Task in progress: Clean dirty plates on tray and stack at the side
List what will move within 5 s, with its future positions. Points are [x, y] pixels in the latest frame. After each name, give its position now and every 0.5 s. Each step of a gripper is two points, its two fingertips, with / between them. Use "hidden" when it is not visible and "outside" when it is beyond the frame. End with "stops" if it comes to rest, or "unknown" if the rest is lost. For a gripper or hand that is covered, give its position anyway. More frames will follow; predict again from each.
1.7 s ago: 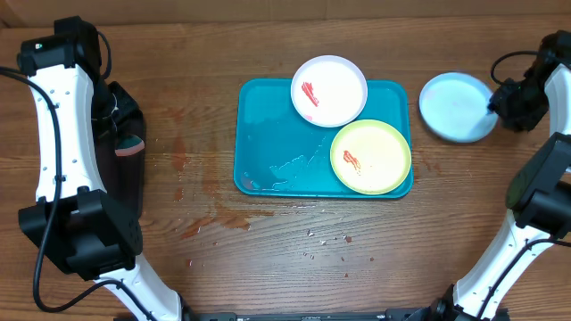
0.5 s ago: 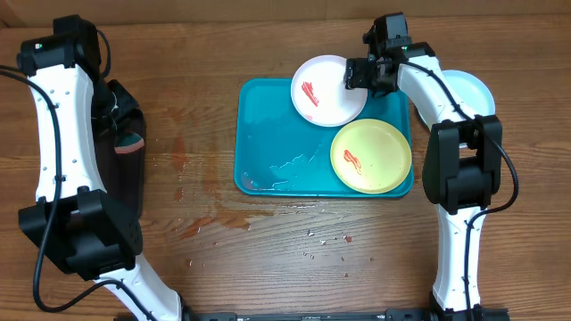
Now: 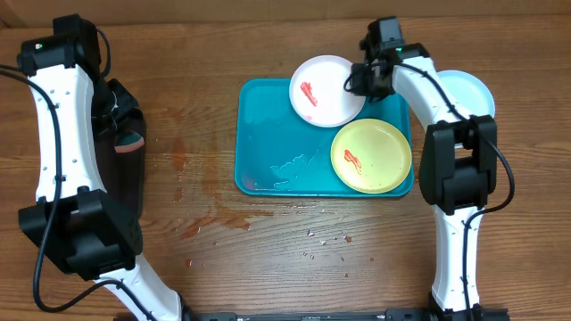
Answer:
pinkish white plate: [327, 91] [305, 112] [301, 116] [291, 120] [284, 127] [279, 136] stops
green and pink sponge: [126, 136] [126, 136] [129, 134] [200, 129] [260, 126] [277, 124] [276, 128] [272, 133] [255, 129] [281, 122] [280, 122]
robot's left gripper: [122, 131]/[122, 131] [122, 131]/[122, 131] [126, 130]/[126, 130] [205, 128]/[205, 128] [288, 112]/[288, 112] [279, 116]/[279, 116] [277, 121]/[278, 120] [277, 128]/[277, 128] [252, 120]/[252, 120] [289, 116]/[291, 115] [268, 113]/[282, 109]
robot's right gripper: [355, 88]/[362, 89] [332, 115]/[342, 115] [328, 106]/[336, 105] [325, 119]/[326, 119] [323, 131]/[323, 131] [307, 135]/[323, 135] [313, 126]/[315, 126] stops

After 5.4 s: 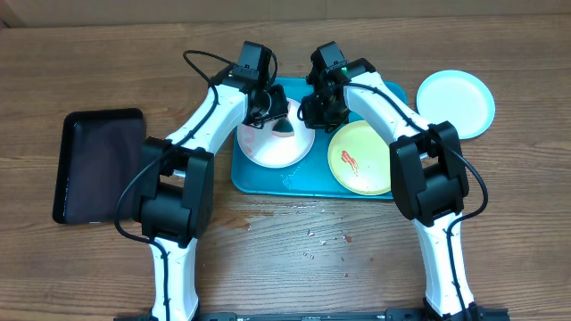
pinkish white plate: [276, 133] [276, 133] [275, 132] [274, 131] [275, 133] [273, 132] [280, 114] [324, 96] [388, 81] [453, 67] [462, 103]
green and pink sponge: [280, 122] [282, 123] [270, 119] [255, 114] [266, 122] [245, 116] [167, 123] [125, 133] [117, 144] [109, 154] [109, 154]
robot's left gripper: [273, 114]/[285, 110] [283, 114]/[286, 113] [257, 121]/[257, 121] [241, 108]/[241, 108] [263, 121]/[263, 121] [229, 117]/[229, 117] [164, 103]/[164, 103] [101, 140]/[101, 140] [100, 150]/[100, 150] stops
robot's right gripper: [312, 126]/[314, 126] [312, 126]/[314, 126] [312, 126]/[314, 126] [311, 127]/[313, 127] [312, 127]/[313, 127] [310, 127]/[310, 127] [319, 118]/[319, 118] [305, 74]/[305, 74] [303, 80]/[303, 80] [487, 88]/[488, 88] [475, 103]/[488, 112]

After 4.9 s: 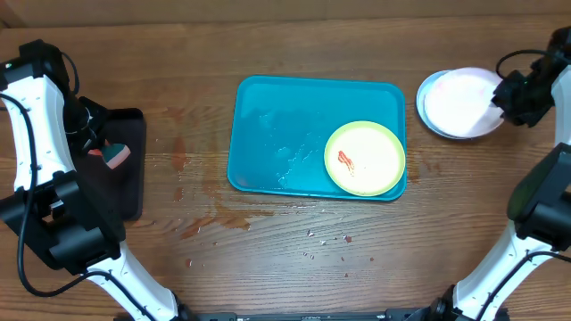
yellow plate: [365, 159] [365, 159] [359, 159] [314, 143] [286, 134] [285, 132] [284, 131] [284, 130] [282, 130] [284, 134] [301, 103]
green and pink sponge: [109, 154] [109, 154] [109, 154] [184, 136] [257, 130] [277, 135] [290, 135] [295, 130] [270, 126] [225, 102] [122, 145]
robot's left gripper: [102, 147]/[102, 147] [102, 147]/[102, 147] [102, 146]/[102, 146] [168, 119]/[169, 118] [261, 121]/[262, 121] [291, 131]/[292, 131] [255, 128]/[255, 128] [287, 111]/[287, 111] [268, 121]/[268, 121] [216, 92]/[216, 92] [112, 139]/[112, 138]
robot's right gripper: [489, 106]/[500, 115] [390, 117]/[409, 120] [382, 147]/[395, 147] [332, 142]/[334, 142] [324, 133]/[328, 134] [326, 133]/[326, 133] [324, 133]/[324, 133] [323, 133]/[323, 133] [323, 134]/[323, 134] [323, 135]/[323, 135] [340, 91]/[340, 91]

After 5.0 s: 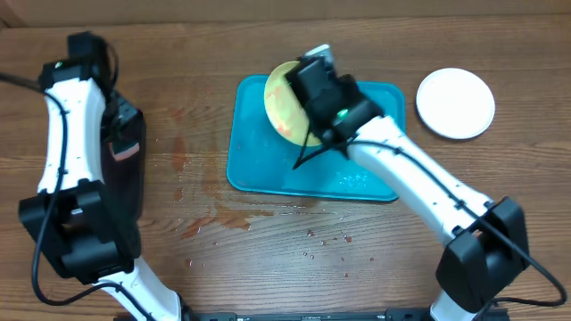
yellow plate: [301, 103] [309, 86] [307, 107] [371, 78] [431, 93] [454, 104] stops
green and pink sponge: [122, 145] [104, 177] [101, 184] stops
robot's left gripper: [112, 139]/[112, 138] [89, 173]/[98, 161] [88, 180]/[110, 146] [98, 173]/[118, 137] stops
robot's right gripper: [340, 91]/[340, 91] [333, 75]/[333, 75] [326, 82]/[326, 82] [411, 70]/[411, 70] [485, 120]/[488, 122] [489, 105]/[504, 118] [400, 135]/[444, 146] [379, 172]/[426, 176] [384, 163]/[426, 162] [406, 182]/[447, 176] [410, 181]/[451, 178]

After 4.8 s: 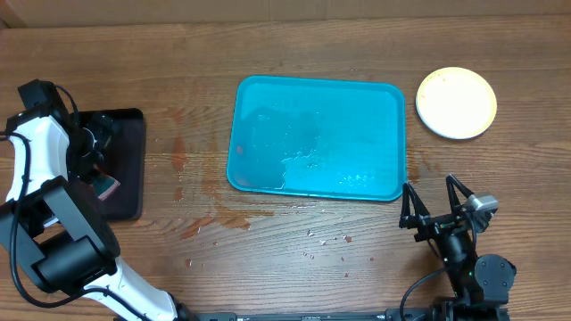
robot's left gripper: [101, 171]/[121, 135] [101, 171]/[121, 135] [101, 171]/[121, 135] [101, 172]/[121, 136] [91, 171]/[116, 133] [141, 170]/[188, 162] [145, 189]/[193, 186] [148, 188]/[196, 185] [145, 192]/[192, 187] stops

